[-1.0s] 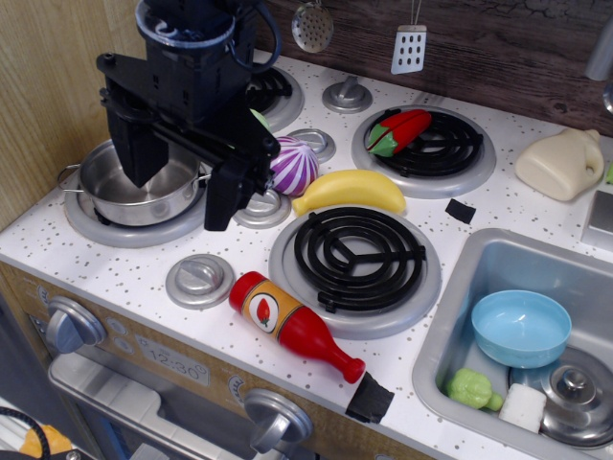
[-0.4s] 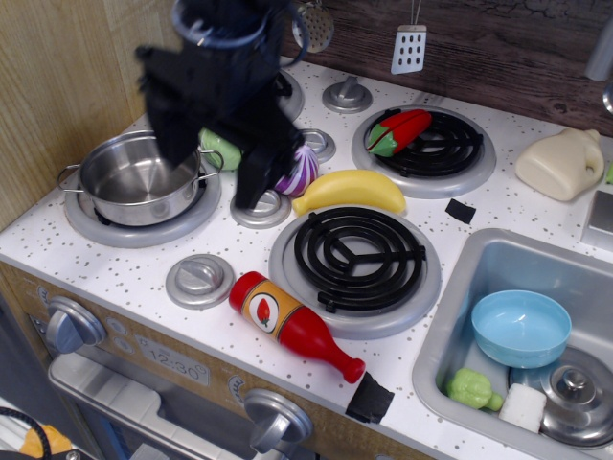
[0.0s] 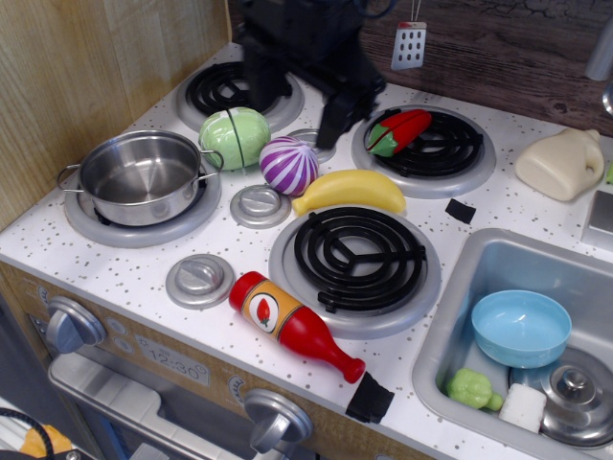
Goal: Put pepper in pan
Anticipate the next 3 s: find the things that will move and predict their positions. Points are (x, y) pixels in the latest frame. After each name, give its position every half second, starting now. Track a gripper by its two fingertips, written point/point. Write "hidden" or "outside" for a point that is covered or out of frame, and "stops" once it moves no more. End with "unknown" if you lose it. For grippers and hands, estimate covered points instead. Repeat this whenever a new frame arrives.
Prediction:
red toy pepper with green stem: (399, 132) (399, 132) (399, 132) (396, 131) (381, 102) (278, 80) (152, 106)
black robot gripper: (262, 112)/(325, 148) (326, 99)/(378, 134) (354, 113)/(402, 145) (367, 137)/(404, 160) (355, 112)/(390, 133) (251, 92)/(287, 115) (129, 119)/(167, 143)

